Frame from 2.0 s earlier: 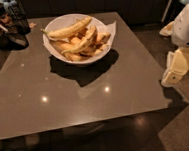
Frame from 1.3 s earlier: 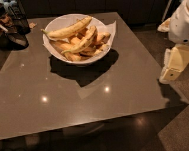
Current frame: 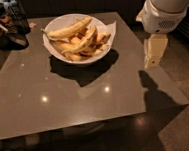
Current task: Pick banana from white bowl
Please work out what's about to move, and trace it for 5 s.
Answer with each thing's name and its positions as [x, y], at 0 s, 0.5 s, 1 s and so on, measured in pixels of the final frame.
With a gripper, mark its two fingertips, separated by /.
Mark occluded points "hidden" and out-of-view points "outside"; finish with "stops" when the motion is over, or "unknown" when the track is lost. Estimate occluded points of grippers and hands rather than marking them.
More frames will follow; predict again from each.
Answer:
robot gripper: [148, 67]/[137, 20] [142, 57]/[127, 10] [133, 49]/[112, 4] [131, 48]/[109, 3] [127, 45]/[103, 1] [118, 43]/[95, 8] [110, 42]/[88, 15] [103, 41]/[88, 21] [99, 40]/[86, 24] [97, 40]/[84, 26] [94, 40]/[82, 28]

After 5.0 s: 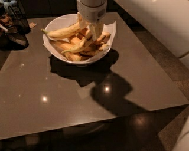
spotted yellow banana: [84, 42] [84, 42] [84, 42] [85, 42] [87, 42] [89, 39] [96, 34] [93, 34] [88, 34] [81, 35] [67, 47]
robot gripper: [94, 40]/[82, 28] [94, 43]/[82, 32] [93, 46]/[81, 35] [94, 49]/[81, 38] [93, 48]/[87, 41] [95, 46]/[89, 38] [101, 43]/[95, 33] [99, 44]/[94, 32] [95, 44]/[89, 32] [91, 45]/[84, 32] [79, 57]/[72, 43]

